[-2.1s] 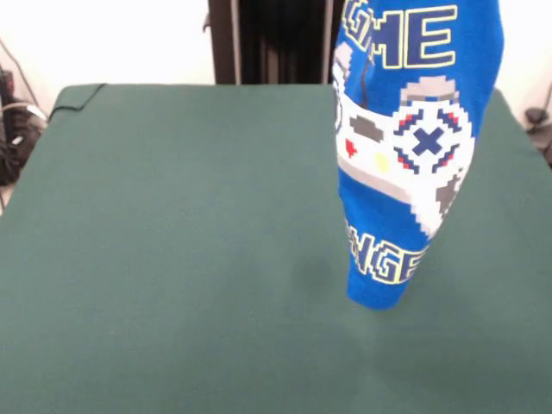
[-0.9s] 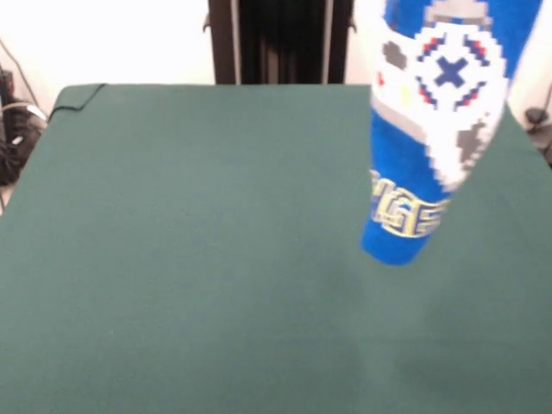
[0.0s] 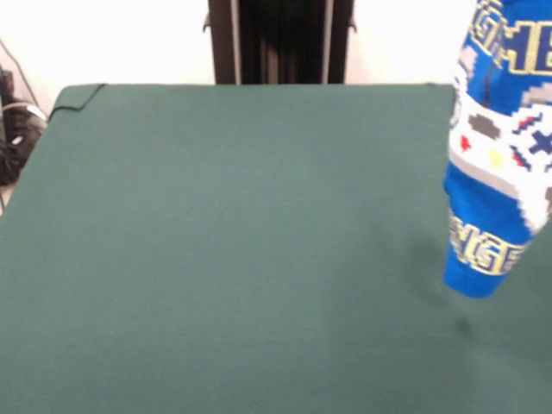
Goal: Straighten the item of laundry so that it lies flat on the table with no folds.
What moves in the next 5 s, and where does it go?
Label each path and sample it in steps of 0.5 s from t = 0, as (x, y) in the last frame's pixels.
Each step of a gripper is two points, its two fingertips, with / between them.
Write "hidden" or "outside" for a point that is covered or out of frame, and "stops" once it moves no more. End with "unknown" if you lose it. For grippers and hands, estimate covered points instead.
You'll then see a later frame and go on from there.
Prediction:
blue printed T-shirt: (506, 138) (521, 140) (530, 143) (533, 175) (523, 174) (478, 203) (404, 231) (345, 261) (300, 272) (273, 273) (209, 273)
gripper: outside outside outside outside outside (470, 75)/(470, 75) (323, 133)/(323, 133) (201, 173)/(201, 173) (126, 222)/(126, 222) (99, 242)/(99, 242) (34, 255)/(34, 255)

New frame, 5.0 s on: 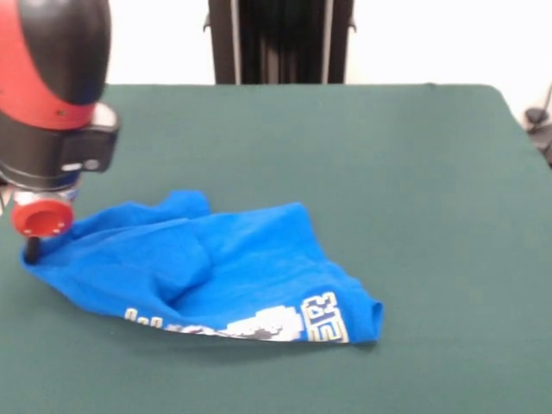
blue printed T-shirt: (209, 273) (171, 277) stops
gripper: (15, 255)/(15, 255) outside (12, 277)/(5, 251) (72, 256)/(55, 228) (111, 240)/(91, 211) (138, 240)/(117, 213) (161, 245)/(141, 218) (159, 246)/(140, 220) (141, 251)/(123, 225) (154, 263)/(138, 238) (160, 265)/(143, 240)

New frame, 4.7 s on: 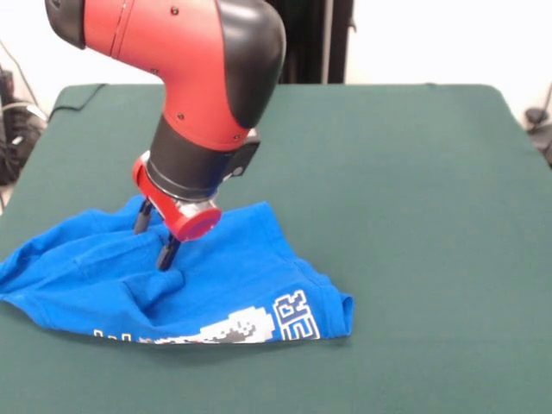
blue printed T-shirt: (171, 278) (171, 278) (171, 278) (170, 278) (166, 279) (158, 284) (152, 289) (148, 296) (147, 300) stops
gripper: (155, 263)/(139, 238) (161, 265)/(144, 240) (154, 258)/(145, 244) (139, 248)/(139, 248) (114, 251)/(114, 251) (62, 301)/(62, 301) (31, 345)/(31, 345) (64, 399)/(64, 399) outside outside outside

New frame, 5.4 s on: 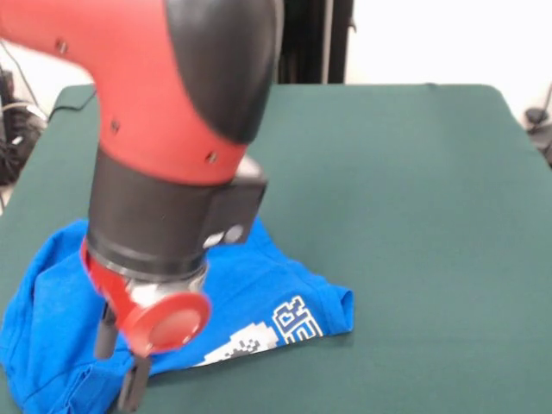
gripper: (118, 403)/(101, 363) (167, 360)/(142, 319) (223, 320)/(192, 281) (297, 269)/(270, 231) (356, 228)/(335, 199) (329, 230)/(315, 204) (291, 265)/(280, 239) (274, 287)/(265, 260) (300, 289)/(291, 263) (339, 276)/(329, 251) (348, 279)/(337, 254)

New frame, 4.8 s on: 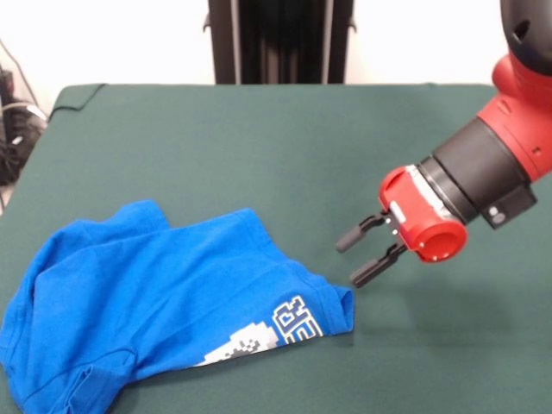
blue printed T-shirt: (147, 302) (147, 302) (147, 302) (145, 302) (144, 304) (142, 306) (137, 311) (142, 317) (149, 324) (154, 328) (162, 336)
gripper: (348, 277)/(337, 252) (337, 281)/(328, 255) (304, 275)/(297, 250) (270, 289)/(262, 264) (258, 290)/(250, 264) (254, 304)/(245, 279) (247, 359)/(236, 330) outside/(277, 395) outside outside outside

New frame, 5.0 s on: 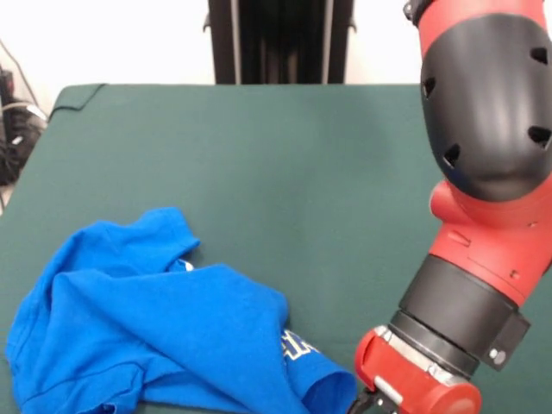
blue printed T-shirt: (160, 335) (172, 344) (177, 348) stops
gripper: outside outside outside (372, 360)/(359, 324) (361, 347)/(349, 311) (370, 358)/(358, 322) (381, 407)/(365, 370) outside/(346, 388) outside/(331, 389) outside/(332, 393) (336, 408)/(336, 408)

